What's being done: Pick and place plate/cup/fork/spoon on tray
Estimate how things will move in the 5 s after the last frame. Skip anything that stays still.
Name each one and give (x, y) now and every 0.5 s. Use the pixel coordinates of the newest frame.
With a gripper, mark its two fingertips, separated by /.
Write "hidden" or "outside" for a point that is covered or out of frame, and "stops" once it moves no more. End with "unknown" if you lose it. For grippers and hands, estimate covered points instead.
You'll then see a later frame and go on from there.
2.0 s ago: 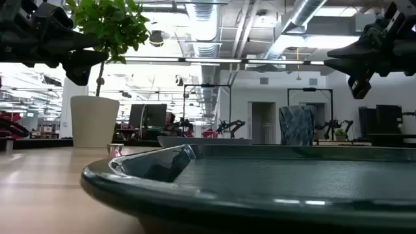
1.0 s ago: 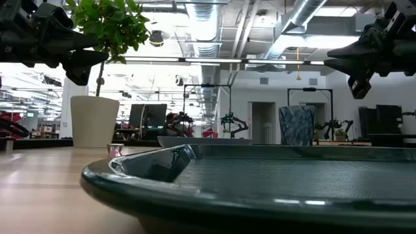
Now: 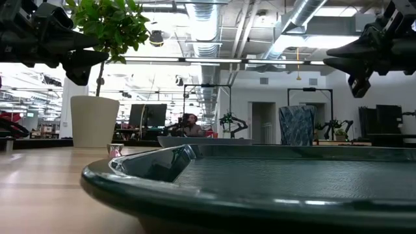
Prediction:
blue plate: (205, 142) (205, 142) (205, 142) (205, 142) (205, 142) (205, 142) (205, 142) (205, 142) (208, 140) (209, 128) (212, 85)
robot's left gripper: (108, 58)/(99, 46) (109, 57)/(102, 45) (111, 59)/(105, 47) (128, 64)/(131, 53) (162, 87)/(169, 80) (161, 101)/(169, 95) (163, 100)/(170, 94) (155, 135)/(164, 132) (159, 152)/(164, 151) (175, 130)/(175, 130) (169, 92)/(169, 92)
robot's right gripper: (326, 55)/(323, 65) (320, 54)/(319, 63) (320, 53)/(318, 63) (318, 47)/(317, 61) (313, 37)/(313, 53) (322, 58)/(333, 63) (309, 94)/(319, 98) (307, 91)/(317, 96) stops

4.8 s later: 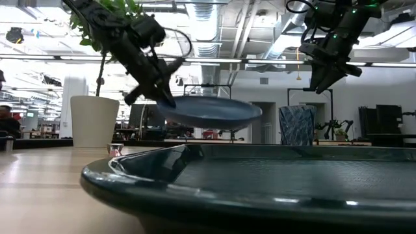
blue plate: (209, 112) (217, 44) (256, 41) (309, 79) (357, 110) (387, 124) (391, 128) (391, 147) (391, 151) stops
robot's left gripper: (174, 106)/(174, 106) (174, 71)/(174, 71) (207, 93)/(207, 93) (236, 102)/(236, 102) (306, 102)/(306, 102) (367, 115)/(367, 115) (360, 120)/(364, 118) (364, 111)/(390, 94) (267, 87)/(268, 86) (285, 133)/(285, 133) (320, 133)/(320, 133)

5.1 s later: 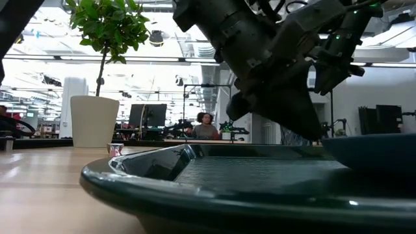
blue plate: (391, 153) (393, 150) (393, 151) (396, 151) (399, 150) (400, 150) (401, 150) (403, 150) stops
robot's left gripper: (318, 139)/(318, 139) (353, 127)/(353, 127) (283, 141)/(283, 141) (343, 141)/(343, 141) (356, 117)/(356, 117) outside outside outside outside (231, 18)/(237, 11) (256, 74)/(266, 70)
robot's right gripper: (313, 94)/(320, 97) (313, 94)/(320, 97) (313, 94)/(320, 97) (313, 94)/(320, 97) (311, 93)/(318, 96) (304, 71)/(304, 72) (295, 127)/(295, 127) (347, 140)/(347, 140) (354, 134)/(354, 134) (339, 44)/(341, 51) (351, 56)/(358, 61)

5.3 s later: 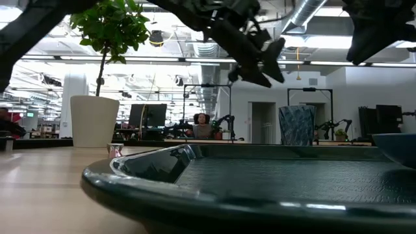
translucent blue faceted cup: (297, 127) (296, 127) (292, 115) (285, 64) (300, 94) (312, 119) (312, 120) (313, 120) (313, 120) (313, 120) (321, 119)
robot's left gripper: (272, 88)/(284, 84) (271, 115)/(283, 112) (278, 116)/(278, 116) (275, 55)/(275, 55) (293, 86)/(293, 86) (297, 105)/(297, 105) (301, 102)/(309, 99) (267, 28)/(277, 12) outside outside outside
robot's right gripper: (348, 62)/(355, 65) (351, 60)/(358, 64) (351, 61)/(357, 64) (354, 62)/(359, 65) (356, 62)/(362, 66) (356, 62)/(362, 66) (357, 63)/(363, 66) (324, 46)/(329, 54) (316, 83)/(321, 88) (318, 83)/(323, 89) (324, 97)/(327, 99)

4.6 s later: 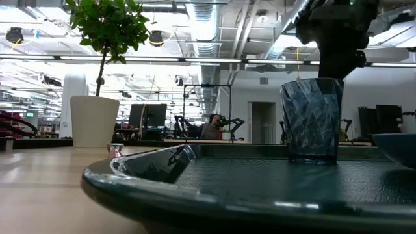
translucent blue faceted cup: (313, 120) (323, 118) (338, 117) (374, 117) (399, 123) (405, 127) stops
robot's left gripper: outside outside outside outside outside outside outside outside outside (127, 85)/(139, 84) (110, 139)/(129, 137)
robot's right gripper: (320, 89)/(325, 94) (326, 97)/(327, 98) (345, 97)/(346, 97) (374, 88)/(374, 88) (415, 92)/(415, 92) outside outside outside (394, 55)/(404, 64) (384, 51)/(392, 60) (381, 51)/(389, 60)

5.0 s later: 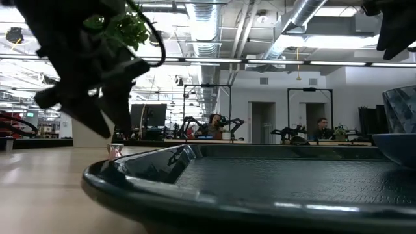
fork with pink handle: (115, 152) (108, 151) (100, 150) (126, 94) (178, 45) (236, 42) (320, 57) (382, 52) (384, 28) hidden hidden
robot's left gripper: (110, 139)/(129, 137) (123, 159)/(142, 151) (135, 157)/(135, 157) (155, 108)/(155, 108) (212, 59)/(212, 59) (261, 56)/(261, 56) (344, 85)/(344, 85) (339, 70)/(339, 70) (341, 33)/(341, 33) outside (236, 77)/(236, 77)
robot's right gripper: (381, 51)/(389, 60) (377, 51)/(385, 59) (373, 51)/(380, 59) (368, 51)/(375, 59) (357, 52)/(363, 60) (353, 47)/(359, 56) (371, 42)/(372, 52) (405, 31)/(396, 44) outside outside outside

